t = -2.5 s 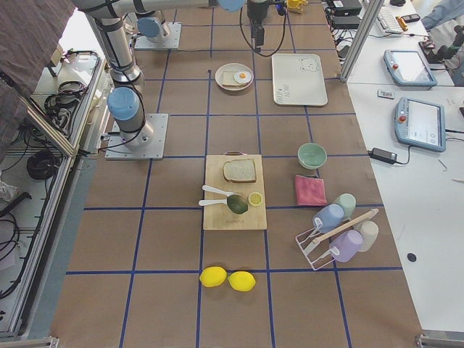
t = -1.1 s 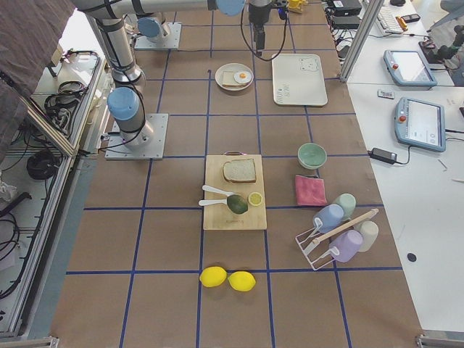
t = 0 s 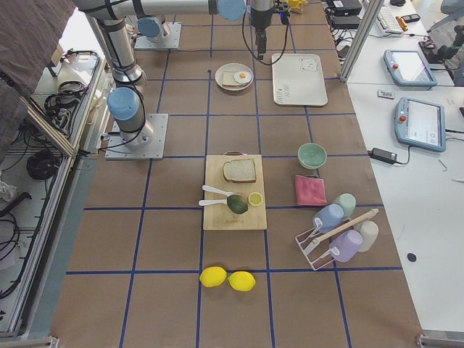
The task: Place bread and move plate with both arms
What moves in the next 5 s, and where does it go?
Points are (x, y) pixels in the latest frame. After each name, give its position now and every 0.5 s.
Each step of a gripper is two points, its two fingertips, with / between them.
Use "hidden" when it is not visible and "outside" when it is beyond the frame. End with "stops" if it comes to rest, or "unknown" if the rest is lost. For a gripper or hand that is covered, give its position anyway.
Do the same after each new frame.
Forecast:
robot's right gripper: (258, 46)/(260, 60) (258, 47)/(260, 60) (258, 51)/(259, 65) (252, 91)/(252, 105) (245, 133)/(243, 146) (243, 148)/(244, 161) (241, 154)/(242, 166) (239, 158)/(240, 170) (237, 164)/(237, 174) (236, 167)/(235, 175) (235, 171)/(235, 172)

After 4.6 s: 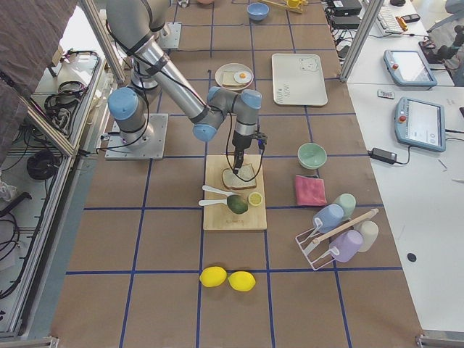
top bread slice: (239, 177) (239, 178) (240, 179) (240, 180) (249, 166) (255, 147) (246, 115) (237, 83) (235, 75) stops
robot's right gripper: (235, 168)/(235, 174) (235, 171)/(235, 172) (237, 171)/(237, 171) (237, 170)/(237, 170) (247, 159)/(247, 159) (256, 137)/(256, 137) (252, 99)/(252, 100) (236, 67)/(235, 67) (234, 63)/(234, 63) stops

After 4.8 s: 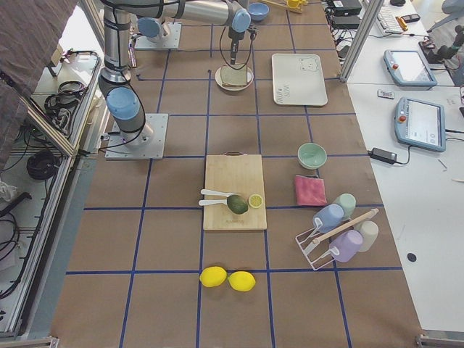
robot's left gripper: outside/(239, 0) outside/(239, 1) outside/(239, 1) outside/(238, 3) outside/(239, 8) (246, 16)/(248, 24) (245, 38)/(246, 45) (242, 53)/(242, 58) (239, 58)/(238, 63) (236, 62)/(235, 66) (236, 64)/(236, 64)
robot's right gripper: (232, 64)/(232, 64) (232, 64)/(232, 64) (234, 61)/(234, 63) (242, 54)/(243, 63) (250, 56)/(253, 67) (252, 53)/(255, 65) (253, 45)/(257, 58) (255, 42)/(258, 55) (253, 45)/(257, 58) stops

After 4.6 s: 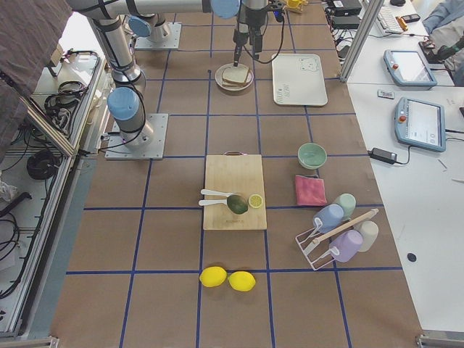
top bread slice: (236, 75) (241, 70) (246, 66) (259, 58) (276, 59) (288, 62) (297, 68) (299, 71) stops
round cream plate: (234, 77) (239, 73) (245, 68) (257, 61) (274, 61) (287, 65) (296, 70) (298, 73) stops
bottom bread slice: (233, 79) (239, 75) (244, 71) (257, 63) (274, 64) (287, 67) (295, 72) (297, 75) stops
robot's left gripper: (236, 63)/(235, 66) (237, 63)/(237, 64) (244, 56)/(244, 56) (255, 47)/(255, 47) (273, 46)/(273, 46) (288, 52)/(289, 53) (292, 59)/(292, 59) (292, 58)/(294, 60) (291, 40)/(294, 46) (277, 9)/(279, 18) outside/(260, 3)

